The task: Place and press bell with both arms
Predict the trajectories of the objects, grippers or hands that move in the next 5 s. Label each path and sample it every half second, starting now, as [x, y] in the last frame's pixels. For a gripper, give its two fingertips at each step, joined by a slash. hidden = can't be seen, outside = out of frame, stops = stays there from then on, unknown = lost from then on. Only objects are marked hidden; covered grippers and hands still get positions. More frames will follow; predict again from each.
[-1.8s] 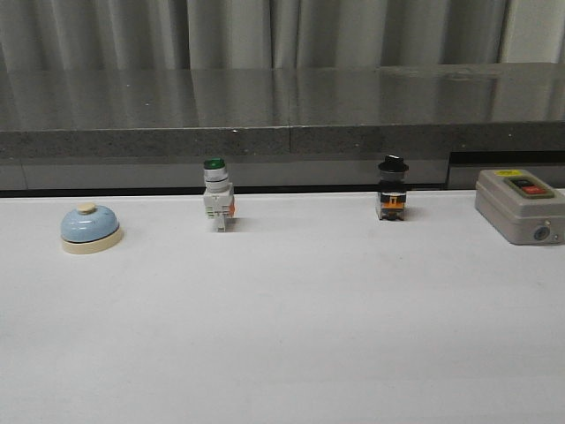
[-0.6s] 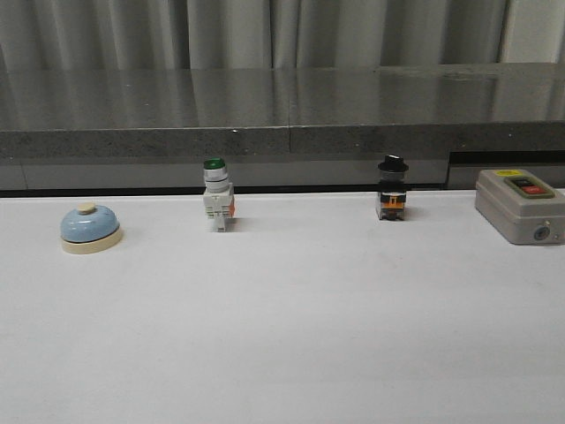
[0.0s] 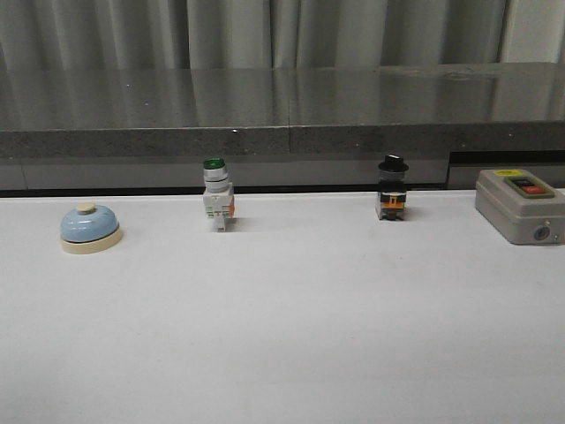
blue bell with cream base: [91, 229] [91, 229] [91, 229] [91, 229] [91, 229] [91, 229] [92, 229] [96, 181] [204, 161] [269, 228] [278, 254]
robot's left gripper: outside outside outside [17, 109]/[83, 107] [57, 200]/[116, 200] [67, 233]/[125, 234] [77, 233]/[117, 234] [78, 196]/[117, 196] [181, 152]/[221, 156] [266, 224]/[307, 236] [265, 268]/[304, 284]

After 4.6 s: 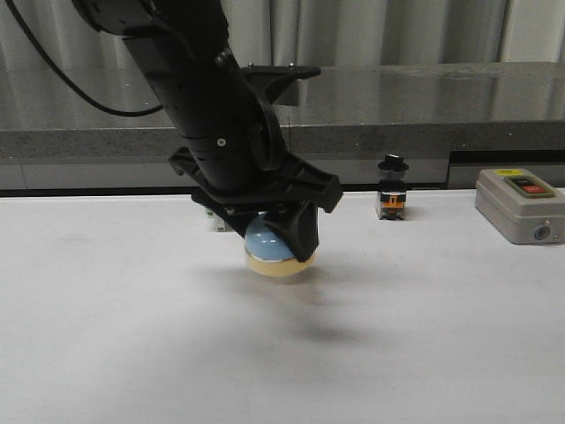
blue bell with cream base: [279, 245] [277, 256] [276, 267] [275, 276] stops
robot's left gripper: [266, 239]/[307, 253] [264, 273]/[303, 289] [254, 270]/[315, 295] [248, 158]/[314, 170] [22, 81]/[95, 81] outside outside stops

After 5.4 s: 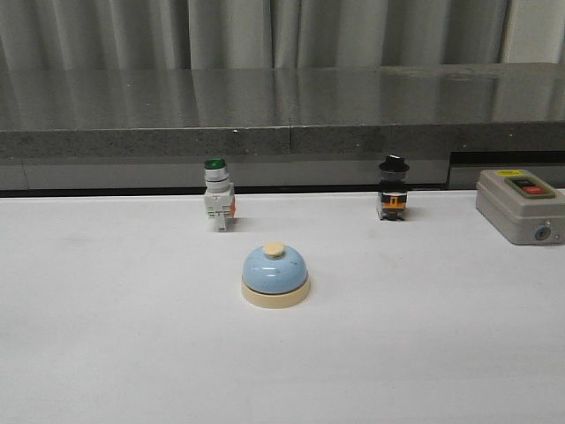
robot's right gripper: outside outside outside outside outside [469, 133]/[469, 133] [313, 197]/[313, 197] [278, 235]/[278, 235] [281, 253]/[281, 253] [312, 143]/[312, 143] [505, 68]/[505, 68]

